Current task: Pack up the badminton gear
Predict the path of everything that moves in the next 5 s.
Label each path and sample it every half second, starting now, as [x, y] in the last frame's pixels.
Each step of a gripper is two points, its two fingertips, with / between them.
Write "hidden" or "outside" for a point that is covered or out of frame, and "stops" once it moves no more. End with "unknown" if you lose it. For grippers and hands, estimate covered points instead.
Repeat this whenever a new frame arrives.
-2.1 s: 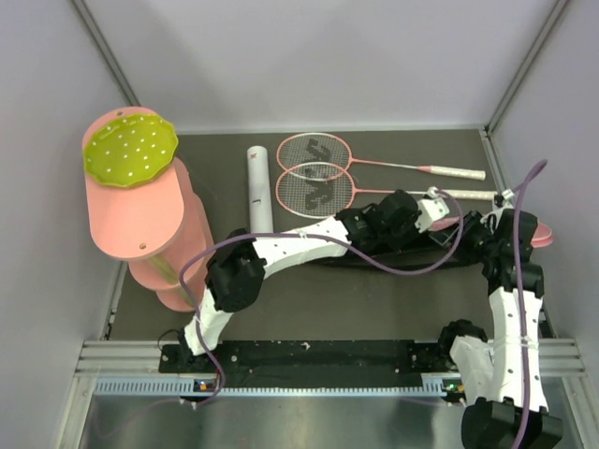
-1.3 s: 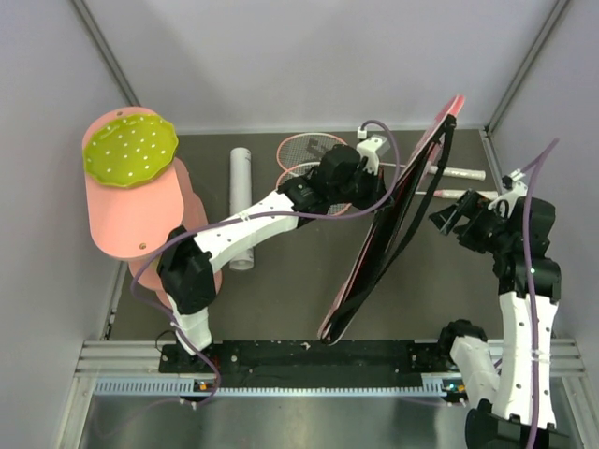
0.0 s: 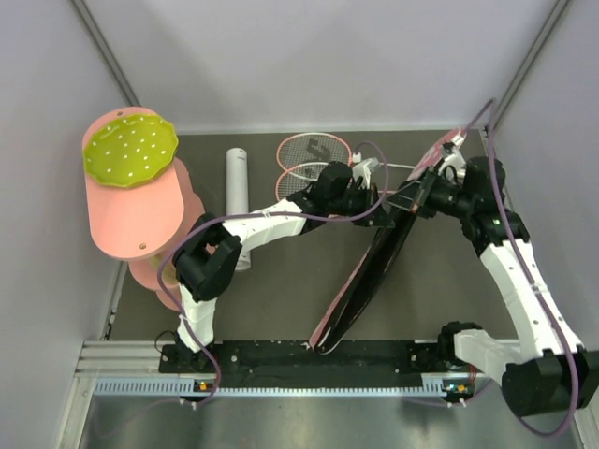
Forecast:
pink and black racket bag: [385, 241] [382, 247] [386, 250] [389, 251] [393, 249] [396, 247] [390, 245] [360, 239] [324, 228] [299, 218] [298, 225]
robot's left gripper: [394, 225]/[394, 225] [396, 232]/[396, 232] [397, 230]/[397, 230] [390, 233]/[394, 232] [348, 217]/[357, 220] [389, 222]/[402, 235] [383, 217]/[397, 225] [359, 214]/[359, 214] [304, 201]/[304, 201] [287, 200]/[287, 200] [285, 203]/[285, 203]
robot's right gripper: [386, 199]/[386, 199] [375, 194]/[394, 198] [407, 218]/[426, 224] [413, 232]/[413, 232] [417, 220]/[417, 220] [407, 221]/[407, 221] [401, 220]/[401, 220] [372, 213]/[372, 213] [317, 191]/[319, 191] [300, 188]/[316, 183] [333, 134]/[357, 123]

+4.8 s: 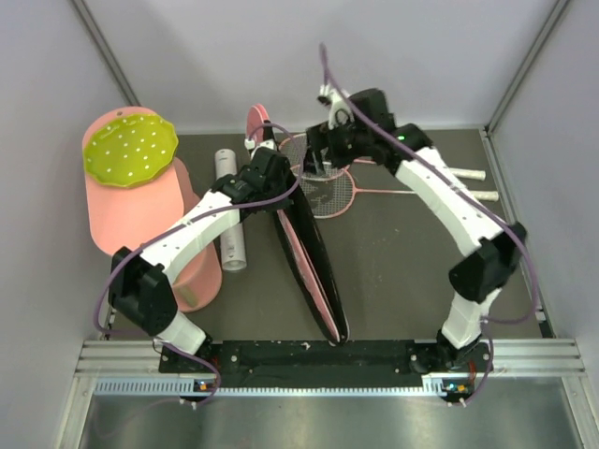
pink and black racket bag: [297, 224] [301, 226] [303, 227] [307, 230] [311, 232] [314, 232] [314, 222] stops
pink badminton racket: [358, 192] [358, 192] [358, 192] [368, 184] [379, 175] [382, 164] [344, 189] [343, 231] [345, 253] [343, 261] [326, 244]
robot's left gripper: [285, 202]/[285, 202] [289, 205]/[289, 205] [292, 206]/[292, 206] [297, 208]/[297, 208] [303, 210]/[303, 210] [308, 204]/[308, 204] [307, 193]/[307, 193] [306, 187]/[306, 187] [307, 193]/[307, 193] [307, 195]/[307, 195] [304, 199]/[304, 199]
robot's right gripper: [304, 168]/[326, 158] [367, 158]/[386, 147] [374, 191]/[384, 180] [380, 200]/[384, 194] [383, 199]/[383, 199] [397, 182]/[397, 182] [346, 215]/[346, 215] [343, 241]/[343, 241] [340, 248]/[340, 248] [333, 247]/[333, 247] [313, 222]/[313, 222]

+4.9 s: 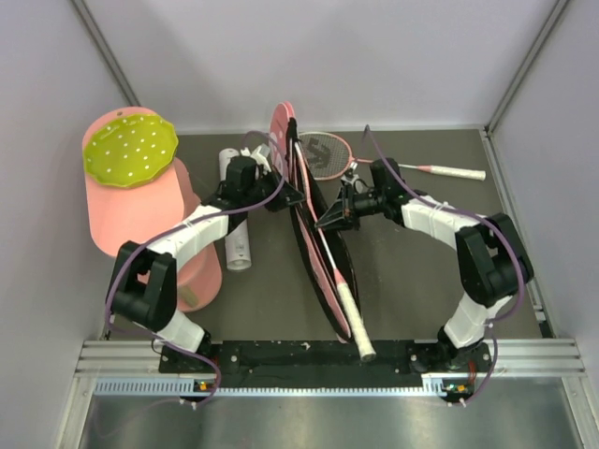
pink and black racket bag: [313, 221] [314, 219] [315, 221] [318, 232] [319, 236] [320, 236] [318, 237] [314, 226] [317, 233] [319, 237] [320, 240]
pink badminton racket: [327, 245] [321, 238] [319, 236] [323, 241] [324, 243] [322, 242] [319, 243] [314, 234] [315, 238] [315, 241] [316, 243]
robot's left gripper: [305, 198]/[305, 198] [304, 203]/[304, 203] [305, 204]/[305, 204] [313, 213]/[313, 213] [313, 213]/[313, 213] [311, 213]/[311, 213] [303, 212]/[303, 212] [300, 204]/[300, 204] [300, 220]/[300, 220] stops
robot's right gripper: [316, 227]/[316, 227] [305, 206]/[305, 206] [304, 208]/[305, 208] [317, 227]/[327, 226] [335, 257]/[347, 252] [344, 271]/[344, 271] [343, 260]/[343, 260] [341, 250]/[341, 250] [330, 254]/[344, 248] [354, 157]/[376, 152] [366, 154]/[386, 142]

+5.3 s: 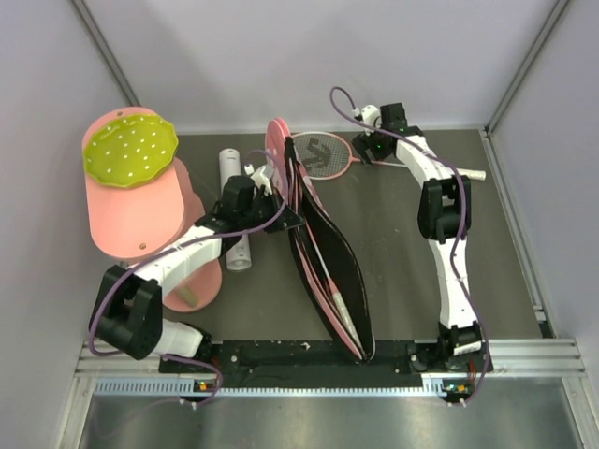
pink and black racket bag: [320, 241] [321, 241] [316, 244] [310, 247] [310, 247] [311, 249] [314, 243] [316, 234] [317, 219] stops
pink badminton racket: [354, 160] [353, 165] [354, 189] [355, 207] [358, 206] [375, 199] [363, 203] [346, 214] [348, 237] [352, 263] [351, 271]
robot's left gripper: [303, 222]/[303, 222] [305, 222]/[305, 222] [303, 223]/[303, 223] [301, 226]/[301, 226] [302, 226]/[302, 226] [304, 226]/[304, 226] [304, 225]/[304, 225] [308, 206]/[308, 206] [307, 193]/[307, 193] stops
robot's right gripper: [364, 162]/[382, 149] [379, 171]/[383, 169] [386, 205]/[386, 205] [383, 218]/[394, 216] [385, 224]/[389, 222] [390, 220]/[390, 220] [379, 214]/[379, 214] [352, 234]/[352, 234] [353, 250]/[353, 250] [354, 274]/[354, 274] [356, 276]/[356, 276]

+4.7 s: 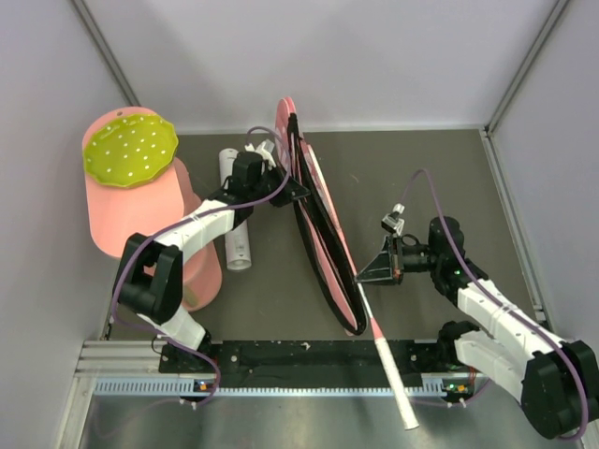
pink and black racket bag: [318, 219] [317, 218] [317, 217] [317, 219] [315, 222] [317, 223] [316, 221] [315, 222] [318, 225] [319, 228] [319, 231]
pink badminton racket: [354, 270] [349, 271] [350, 279] [344, 277] [330, 255] [321, 233] [317, 223] [318, 225] [323, 232] [324, 238] [323, 241]
robot's left gripper: [308, 192]/[308, 192] [307, 191]/[307, 191] [306, 191]/[306, 191] [305, 193]/[305, 193] [305, 200]/[305, 200] [305, 202]/[305, 202] [304, 202]/[304, 202] [306, 203]/[306, 203] [310, 208]/[310, 208] stops
robot's right gripper: [355, 279]/[355, 279] [354, 277]/[354, 277] [351, 289]/[351, 289] [346, 286]/[346, 286] [328, 250]/[328, 250] [314, 218]/[314, 218] [313, 211]/[313, 211] [315, 215]/[315, 215] [327, 233]/[333, 234] [338, 279]/[344, 278] [333, 286]/[333, 286]

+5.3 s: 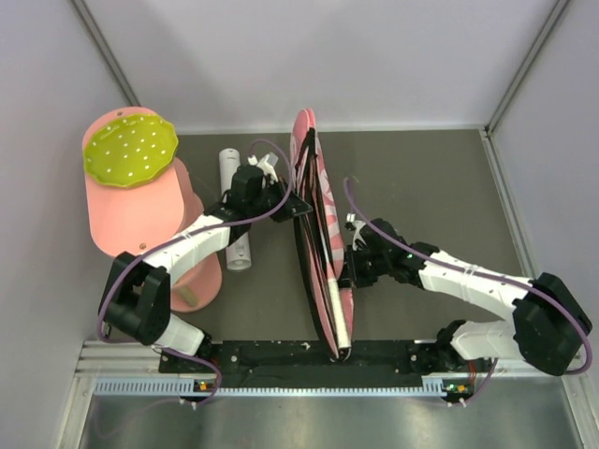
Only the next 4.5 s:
pink and black racket bag: [319, 233] [317, 235] [317, 237] [317, 240] [316, 242] [315, 243] [314, 243] stops
pink badminton racket: [323, 242] [322, 244] [321, 245] [320, 247] [319, 249] [317, 250] [316, 251] stops
robot's left gripper: [311, 208]/[311, 208] [310, 211]/[310, 211] [308, 212]/[308, 212] [309, 215]/[309, 215] [310, 216]/[310, 216] [304, 219]/[316, 214] [310, 216]/[310, 216] stops
robot's right gripper: [337, 286]/[337, 286] [334, 287]/[337, 285] [330, 292]/[334, 290] [328, 234]/[344, 231] [318, 244]/[319, 243] [312, 244]/[312, 244] [310, 237]/[315, 235] [317, 162]/[322, 165] [311, 158]/[313, 163] [310, 159]/[311, 162]

